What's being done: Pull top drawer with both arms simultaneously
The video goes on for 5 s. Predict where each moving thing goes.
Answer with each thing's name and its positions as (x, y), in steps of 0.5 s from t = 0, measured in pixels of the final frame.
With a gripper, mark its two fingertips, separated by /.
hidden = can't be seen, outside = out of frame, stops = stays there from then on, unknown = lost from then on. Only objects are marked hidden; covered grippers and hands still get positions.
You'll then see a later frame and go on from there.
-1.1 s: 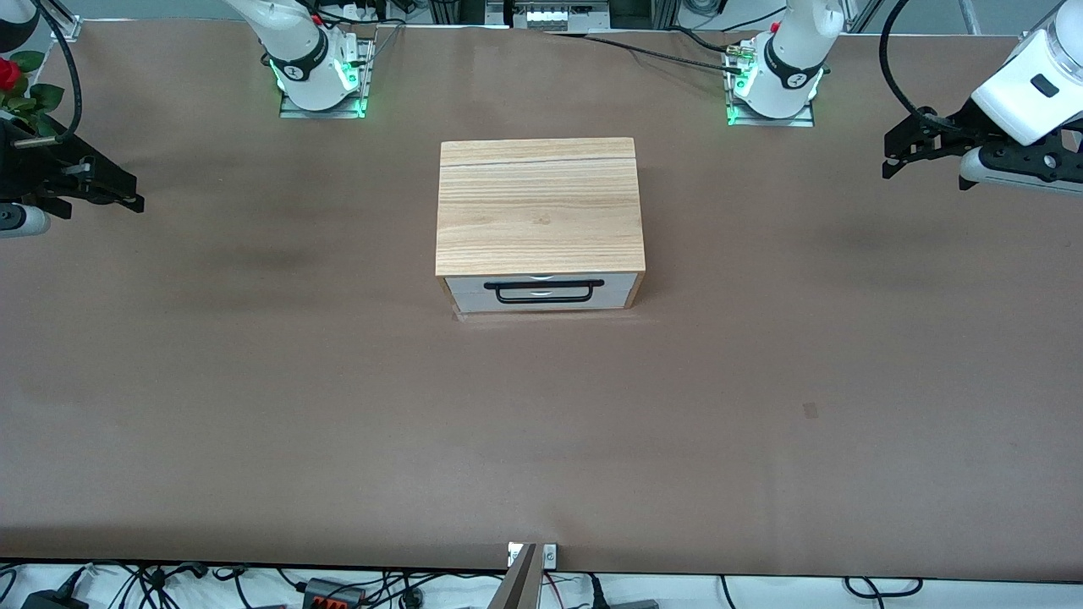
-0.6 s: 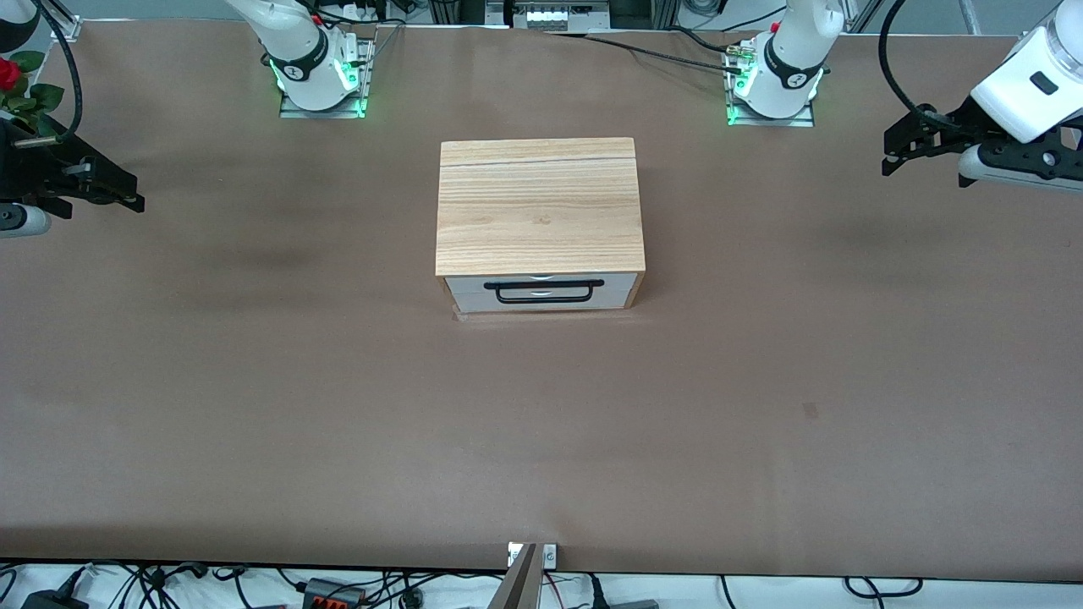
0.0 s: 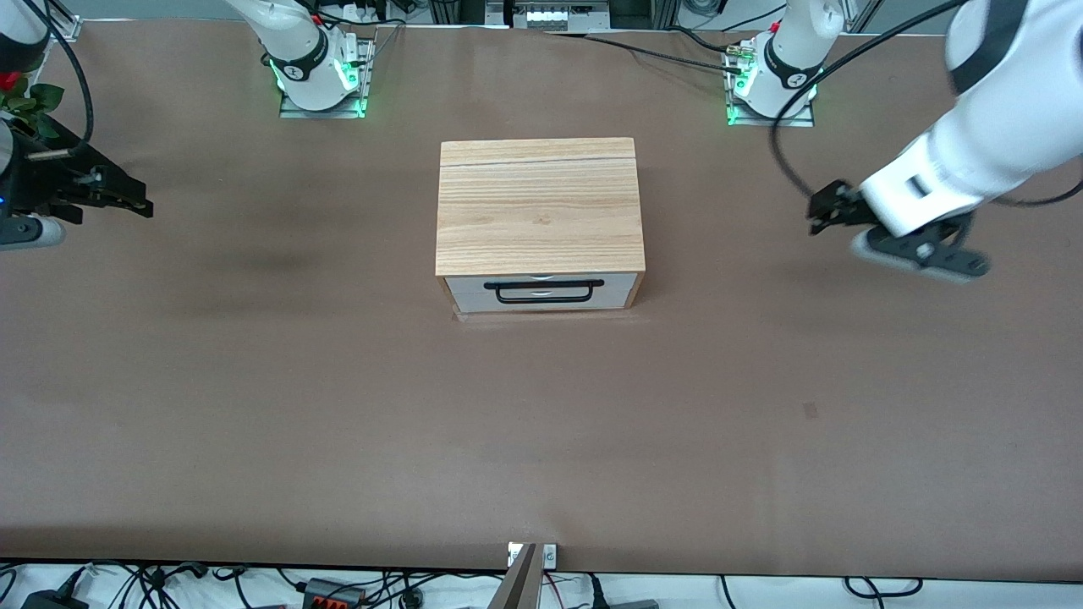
white-fronted wooden drawer with black handle: (541, 230) (541, 230) (541, 230) (541, 230) (541, 230) (541, 230) (541, 230) (541, 230) (542, 239) (543, 252) (544, 266)
robot's left gripper: (815, 229)/(879, 245) (767, 275)/(826, 294) (679, 296)/(725, 314) (621, 302)/(649, 318) (593, 305)/(603, 320) (584, 288)/(585, 302) (570, 284)/(570, 292) (570, 290)/(570, 292) (570, 291)/(570, 293) (572, 306)/(572, 309) (577, 328)/(576, 330)
robot's right gripper: (83, 216)/(147, 211) (218, 240)/(261, 228) (365, 277)/(389, 261) (453, 312)/(458, 293) (494, 309)/(495, 294) (507, 298)/(508, 293) (508, 297)/(508, 294) (508, 297)/(508, 294) (508, 298)/(508, 295) (509, 315)/(509, 312) (513, 338)/(513, 335)

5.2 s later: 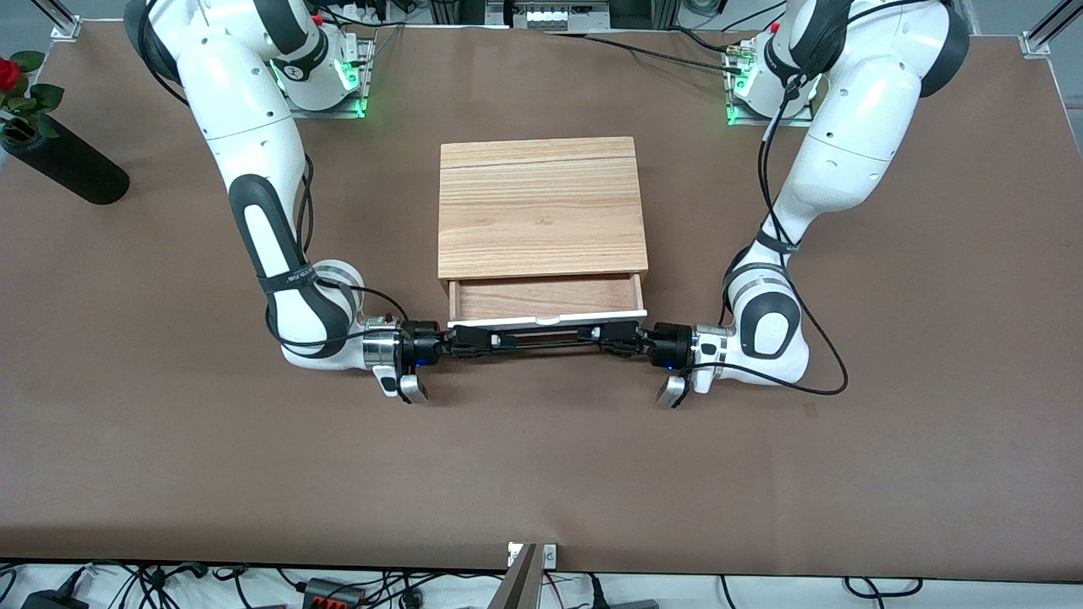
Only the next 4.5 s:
robot's left gripper: (577, 335)/(577, 337) (582, 341)/(582, 346) (606, 349)/(605, 366) (644, 361)/(649, 383) (692, 352)/(714, 377) (748, 330)/(775, 358) (804, 306)/(849, 334) (889, 250)/(951, 263) (865, 237)/(928, 238) (870, 218)/(934, 217)
robot's right gripper: (513, 345)/(513, 342) (501, 358)/(502, 353) (488, 363)/(490, 350) (424, 357)/(443, 339) (287, 346)/(326, 323) (167, 269)/(221, 248) (93, 198)/(159, 183) (107, 222)/(169, 216) (92, 208)/(155, 208) (68, 209)/(132, 211)

